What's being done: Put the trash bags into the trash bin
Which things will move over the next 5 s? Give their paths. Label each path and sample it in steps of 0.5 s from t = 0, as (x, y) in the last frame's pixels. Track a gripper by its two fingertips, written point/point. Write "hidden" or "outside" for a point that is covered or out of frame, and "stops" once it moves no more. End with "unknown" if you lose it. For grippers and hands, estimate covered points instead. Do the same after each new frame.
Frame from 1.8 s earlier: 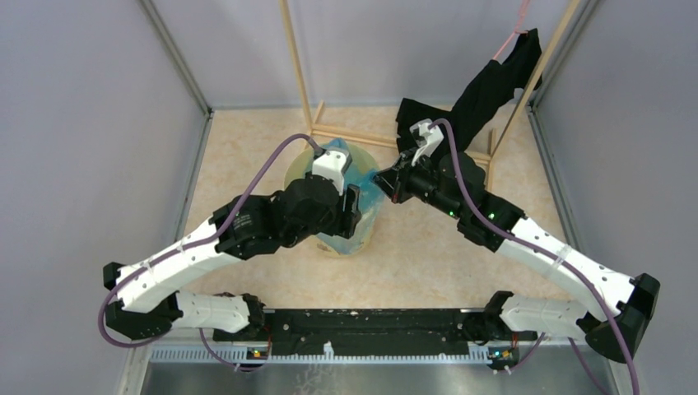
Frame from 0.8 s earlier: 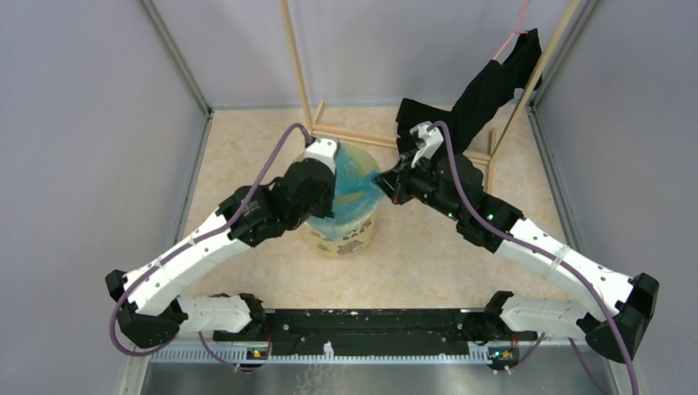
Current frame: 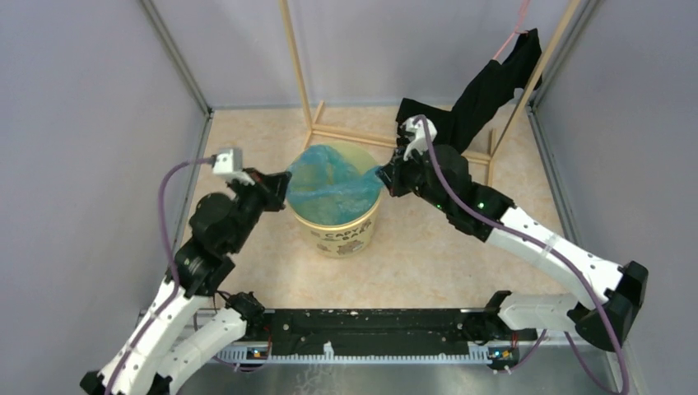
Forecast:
robot's left gripper: (291, 172)/(291, 172) (296, 190)/(296, 190) (296, 196)/(296, 196) (274, 194)/(300, 191) (287, 186)/(318, 197) (288, 181)/(302, 184) (278, 201)/(282, 201) (286, 210)/(286, 210) (278, 200)/(290, 198) (288, 181)/(315, 181) (291, 192)/(291, 192)
robot's right gripper: (377, 170)/(377, 170) (370, 186)/(386, 186) (375, 186)/(385, 189) (370, 189)/(370, 189) (367, 191)/(367, 191) (368, 192)/(368, 192) (381, 206)/(381, 206) stops

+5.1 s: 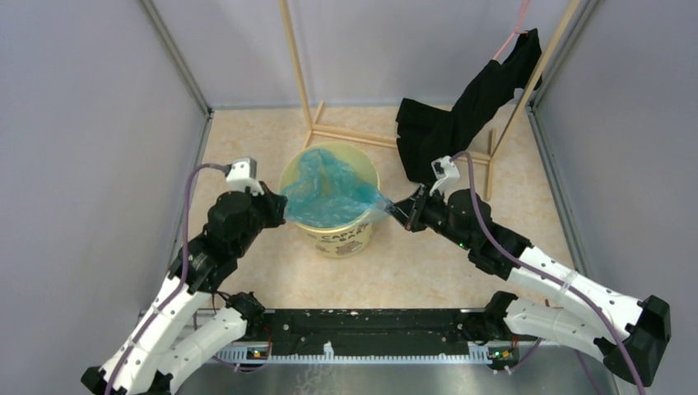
robot's left gripper: (285, 196)/(285, 196) (280, 202)/(280, 202) (278, 197)/(278, 197) (286, 215)/(286, 215) (293, 211)/(293, 211) (296, 215)/(296, 215) stops
robot's right gripper: (387, 206)/(387, 206) (388, 208)/(388, 208) (385, 205)/(385, 205) (395, 207)/(395, 207) (395, 204)/(396, 204) (392, 193)/(414, 182) (333, 194)/(347, 171) (323, 191)/(339, 167) (319, 193)/(335, 169) (336, 162)/(336, 161) (352, 136)/(352, 136)

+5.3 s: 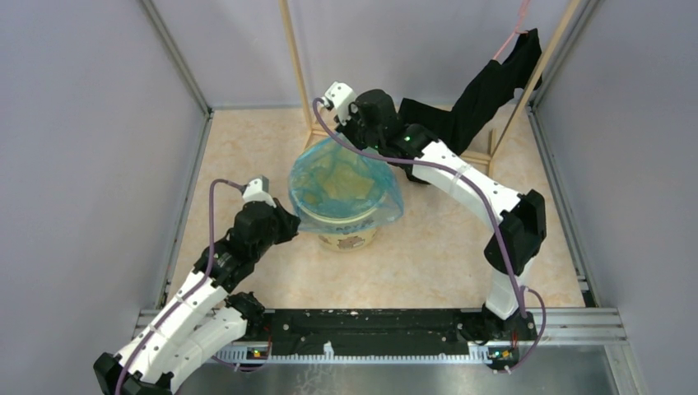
robot's left gripper: (299, 218)/(299, 218) (297, 220)/(297, 220) (299, 218)/(299, 218) (300, 218)/(300, 218) (301, 218)/(301, 218) (301, 218)/(301, 218) (302, 218)/(302, 218) (306, 216)/(306, 216) (298, 222)/(307, 220) (287, 222)/(304, 218) (320, 224)/(338, 221)
robot's right gripper: (348, 130)/(348, 130) (340, 125)/(340, 125) (335, 126)/(344, 118) (350, 152)/(371, 135) (365, 165)/(379, 150) (379, 143)/(379, 143) (380, 138)/(380, 138) (378, 148)/(378, 148) (381, 148)/(392, 146) (391, 159)/(408, 151) (386, 177)/(399, 175)

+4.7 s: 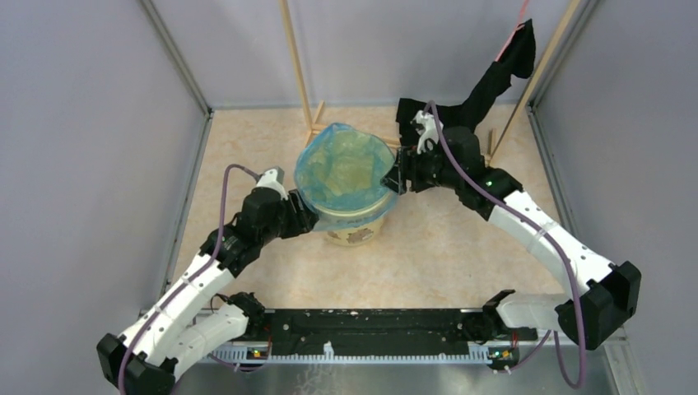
blue trash bag: (346, 178) (350, 175) (348, 179) (352, 184) (356, 189) stops
yellow trash bin: (348, 185) (352, 181) (349, 183) (352, 189) (356, 194) stops
robot's left gripper: (302, 219)/(318, 216) (309, 225)/(335, 223) (262, 173)/(296, 168) (263, 156)/(284, 150) (283, 191)/(302, 186) (285, 186)/(302, 181) (294, 187)/(305, 184) (302, 206)/(305, 205) (305, 229)/(309, 227) (277, 203)/(300, 195) (294, 216)/(309, 211)
robot's right gripper: (382, 181)/(398, 175) (389, 164)/(398, 163) (381, 162)/(387, 157) (373, 160)/(377, 157) (377, 158)/(379, 156) (389, 151)/(389, 151) stops

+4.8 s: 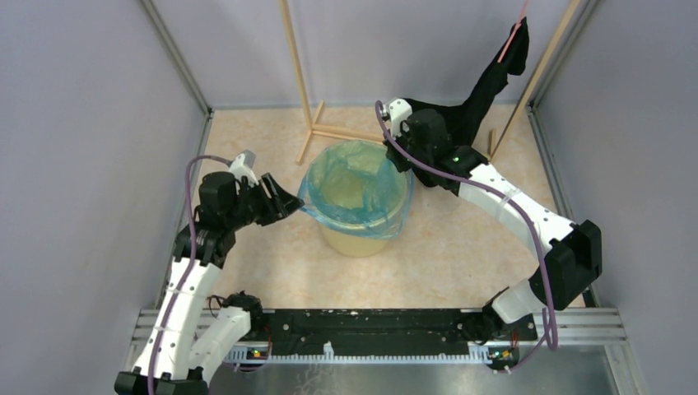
robot's left gripper: (290, 205)/(303, 200) (305, 228)/(322, 221) (298, 239)/(314, 230) (286, 223)/(303, 214) (278, 211)/(295, 198) (295, 214)/(301, 201) (302, 227)/(305, 215) (307, 226)/(309, 216) (311, 220)/(311, 219) (317, 228)/(317, 228) (315, 230)/(317, 227)
robot's right gripper: (388, 154)/(388, 154) (388, 154)/(388, 154) (389, 154)/(389, 154) (383, 163)/(393, 158) (402, 177)/(420, 169) (401, 224)/(410, 220) (404, 212)/(404, 212) (404, 221)/(404, 221) (405, 223)/(405, 223) (403, 229)/(403, 229) (413, 229)/(425, 230)

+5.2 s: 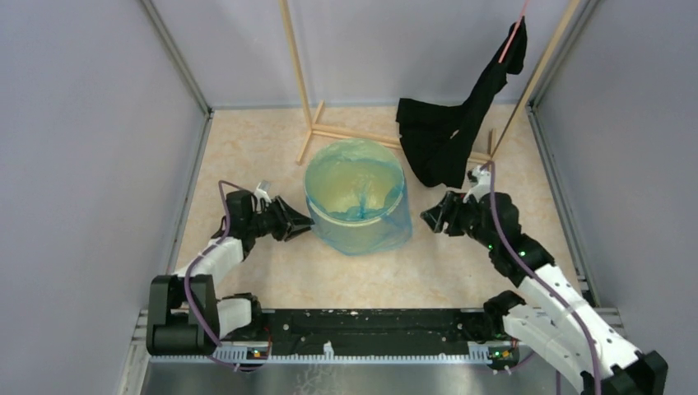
blue trash bag: (358, 197) (358, 197) (358, 197) (358, 197) (353, 196) (350, 194) (349, 194) (349, 194) (349, 194) (327, 200) (253, 214)
yellow trash bin: (354, 196) (354, 196) (354, 196) (354, 196) (352, 195) (350, 193) (349, 193) (349, 193) (349, 193) (327, 199) (253, 213)
robot's left gripper: (310, 226)/(314, 220) (303, 230)/(311, 222) (302, 232)/(311, 223) (300, 227)/(310, 218) (294, 225)/(307, 215) (285, 221)/(302, 212) (280, 219)/(298, 210) (275, 211)/(297, 201) (269, 194)/(293, 187) (263, 174)/(288, 174) (272, 166)/(295, 177)
robot's right gripper: (422, 213)/(437, 213) (354, 171)/(371, 160) (351, 208)/(369, 192) (354, 217)/(365, 206) (354, 227)/(364, 216) (349, 229)/(361, 216) (342, 209)/(359, 194) (357, 176)/(385, 156) (381, 169)/(409, 160) (350, 182)/(374, 179) (268, 198)/(293, 196)

